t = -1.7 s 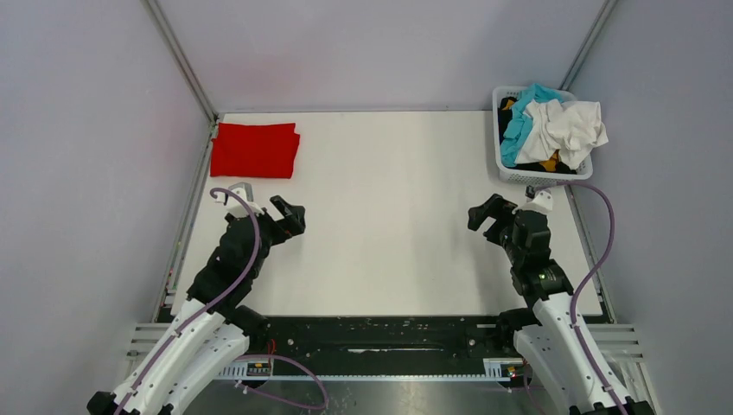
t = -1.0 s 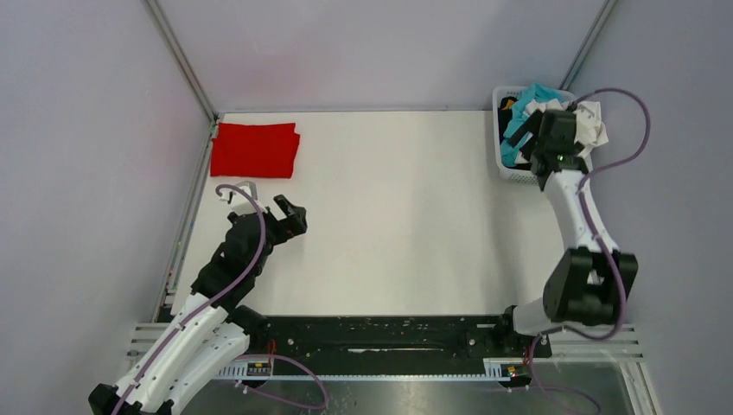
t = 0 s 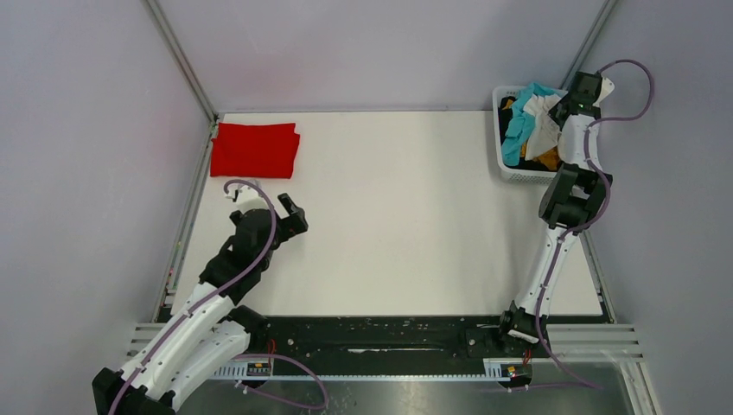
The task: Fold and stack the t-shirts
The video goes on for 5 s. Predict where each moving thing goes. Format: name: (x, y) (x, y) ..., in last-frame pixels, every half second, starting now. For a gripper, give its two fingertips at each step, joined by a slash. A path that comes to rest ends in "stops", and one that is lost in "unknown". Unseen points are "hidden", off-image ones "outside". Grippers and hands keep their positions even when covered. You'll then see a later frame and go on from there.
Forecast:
white t-shirt: (558, 125) (477, 117) (395, 110) (378, 180) (385, 219) (385, 216) (386, 214) (386, 210) (380, 207) (371, 206) (368, 206)
robot's left gripper: (269, 221)/(301, 210) (265, 219)/(295, 206) (255, 234)/(284, 216) (251, 242)/(279, 222) (292, 236)/(319, 223) (357, 269)/(387, 271) (382, 270)/(406, 278) (391, 265)/(400, 268) (346, 246)/(347, 246) (319, 228)/(320, 228) (314, 229)/(315, 229)
robot's right gripper: (557, 116)/(558, 117) (561, 73)/(563, 75) (422, 51)/(425, 50) (380, 194)/(382, 194) (360, 213)/(387, 210) (435, 202)/(462, 216) (454, 202)/(480, 218) (456, 205)/(482, 221) (452, 210)/(477, 225) (421, 207)/(443, 219) (416, 215)/(419, 216)

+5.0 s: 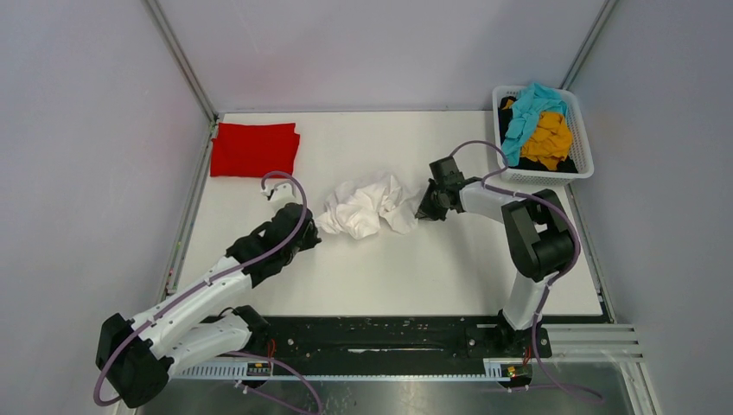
white t-shirt: (368, 206) (362, 207) (361, 203) (378, 205) (379, 166) (365, 170) (368, 187) (367, 183) (357, 187) (364, 206) (372, 210)
robot's left gripper: (313, 229)/(314, 229) (290, 196)/(291, 196) (208, 160)/(209, 160) (186, 135)/(187, 134) (196, 83)/(197, 82) (213, 146)/(214, 145) (266, 161)/(266, 161) (261, 127)/(262, 126) (228, 119)/(228, 118) (268, 153)/(287, 143) (273, 191)/(305, 176)
robot's right gripper: (418, 215)/(418, 216) (447, 162)/(447, 162) (549, 123)/(549, 123) (579, 120)/(579, 120) (551, 94)/(551, 94) (523, 160)/(523, 160) (492, 194)/(492, 194) (507, 184)/(507, 184) (522, 193)/(522, 193) (500, 206)/(500, 206) (502, 218)/(513, 224)

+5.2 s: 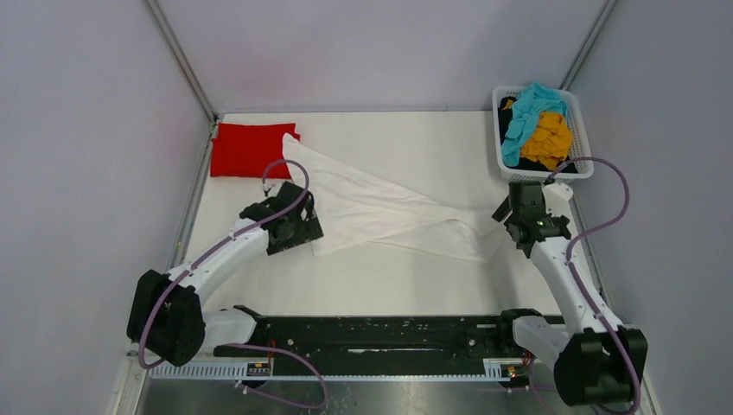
white t-shirt: (371, 210) (371, 210) (371, 210) (366, 223) (360, 238) (360, 238) (360, 238) (366, 226) (377, 204) (339, 187) (397, 239)
robot's left gripper: (283, 247)/(315, 235) (301, 259)/(325, 250) (322, 247)/(329, 245) (306, 247)/(306, 246) (269, 245)/(270, 245) (272, 245)/(273, 245) (273, 244)/(274, 244) (273, 240)/(273, 240) (259, 167)/(260, 167) (178, 107)/(179, 106) (102, 146)/(103, 146)
robot's right gripper: (507, 216)/(536, 237) (513, 211)/(539, 235) (508, 214)/(535, 237) (508, 213)/(535, 235) (474, 237)/(502, 253) (471, 275)/(494, 292) (465, 277)/(477, 289) (473, 263)/(473, 263) (506, 182)/(506, 182) (596, 134)/(596, 134) outside

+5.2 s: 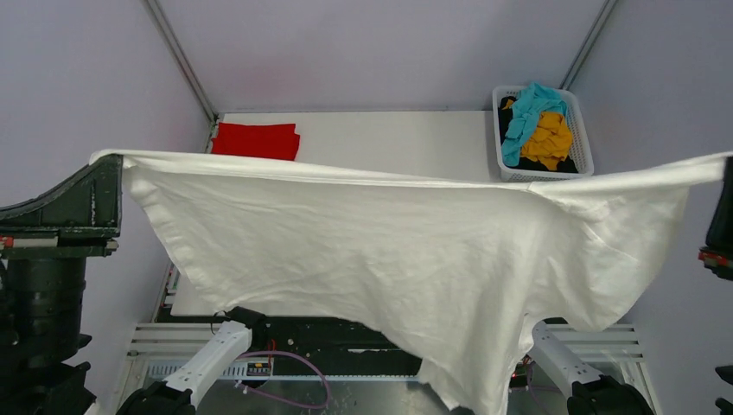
white t-shirt: (418, 258) (377, 254) (379, 246) (379, 238) (379, 238) (379, 238) (381, 232) stops
robot's left gripper: (115, 142)/(116, 142) (244, 146)/(244, 145) (275, 162)/(276, 162) (269, 146)/(287, 135) (274, 160)/(302, 143) (293, 205)/(322, 192) (292, 204)/(321, 191) (288, 205)/(317, 191) (293, 219)/(323, 205) (278, 265)/(308, 250) (242, 284)/(263, 257)
robot's right gripper: outside (539, 126)/(539, 126) (474, 158)/(474, 158) (454, 125)/(471, 130) (435, 152)/(460, 165) (423, 157)/(443, 175) (410, 130)/(423, 151) (391, 105)/(405, 126) (411, 141)/(432, 158) (420, 193)/(442, 209) (429, 191)/(451, 208)

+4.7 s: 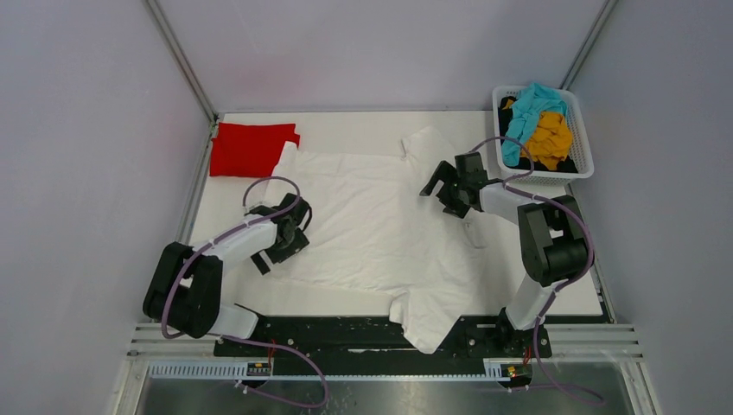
white t-shirt: (381, 228) (383, 227) (384, 226) (384, 226) (384, 226) (384, 226) (384, 226) (388, 214) (394, 203) stops
robot's left gripper: (266, 269)/(293, 251) (237, 283)/(256, 253) (273, 246)/(298, 223) (293, 237)/(319, 219) (302, 222)/(328, 205) (288, 251)/(316, 234) (289, 226)/(317, 209) (300, 209)/(326, 194) (303, 191)/(329, 176) (279, 204)/(307, 186) (257, 256)/(283, 233)
robot's right gripper: (422, 193)/(445, 208) (431, 191)/(452, 208) (434, 201)/(459, 216) (436, 210)/(463, 223) (440, 180)/(465, 194) (443, 178)/(470, 175) (445, 199)/(452, 172) (456, 181)/(456, 153) (458, 160)/(461, 133) (454, 129)/(479, 105) (455, 163)/(486, 169)

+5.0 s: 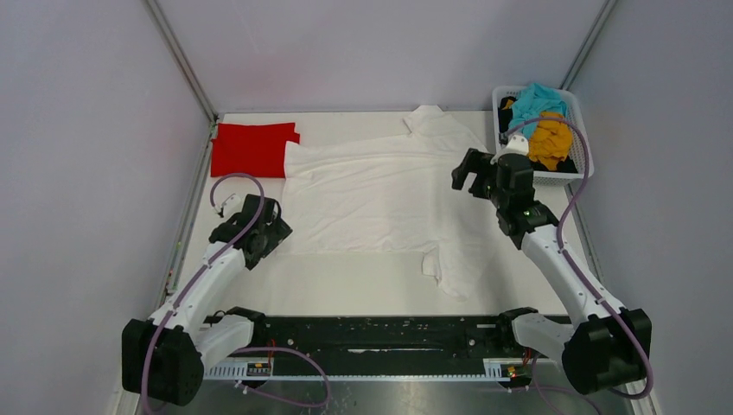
robot's left gripper: (258, 256)/(282, 234) (270, 259)/(285, 245) (275, 253)/(284, 244) (282, 247)/(283, 247) (272, 255)/(273, 254) (272, 256)/(272, 256) (271, 257)/(272, 257) (268, 267)/(269, 267) (272, 279)/(273, 278) (275, 254)/(276, 253) (269, 237)/(270, 236)
robot's right gripper: (454, 171)/(484, 177) (457, 195)/(485, 205) (460, 200)/(489, 211) (466, 204)/(496, 216) (454, 248)/(486, 255) (443, 300)/(464, 301) (450, 303)/(461, 304) (459, 310)/(459, 310) (464, 315)/(464, 315) (463, 270)/(463, 270) (469, 238)/(469, 238)

